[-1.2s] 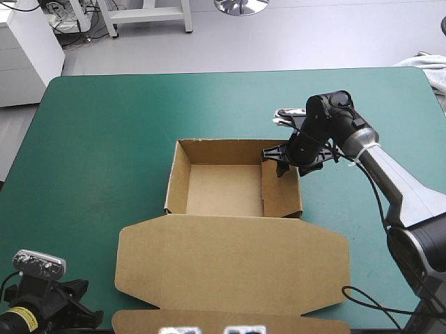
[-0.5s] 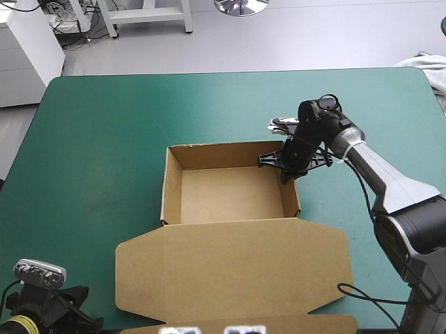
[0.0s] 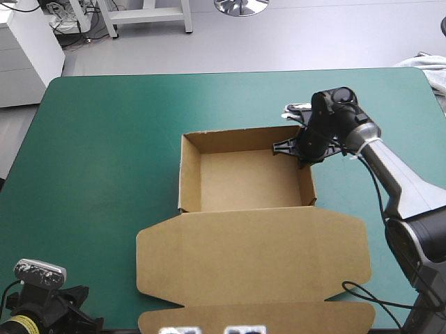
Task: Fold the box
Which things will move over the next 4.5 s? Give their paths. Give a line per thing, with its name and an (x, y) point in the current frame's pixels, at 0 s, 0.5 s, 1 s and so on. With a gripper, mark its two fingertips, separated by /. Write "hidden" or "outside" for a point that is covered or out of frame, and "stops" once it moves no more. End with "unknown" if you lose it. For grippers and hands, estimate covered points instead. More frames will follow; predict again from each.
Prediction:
brown cardboard box with lid: (252, 237) (313, 205) (355, 204) (363, 207) stops
left gripper: (87, 288)/(102, 321) (87, 288)/(102, 321) (87, 288)/(102, 321) (87, 288)/(102, 321) (87, 288)/(102, 321) (87, 288)/(102, 321) (87, 288)/(102, 321) (87, 288)/(102, 321) (88, 282)/(103, 317) (92, 278)/(106, 314)
right gripper: (300, 168)/(307, 166) (381, 145)/(387, 146) outside outside (440, 170)/(445, 173) outside (433, 125)/(445, 122) (387, 195)/(392, 177) (361, 287)/(372, 257) (352, 311)/(366, 283)

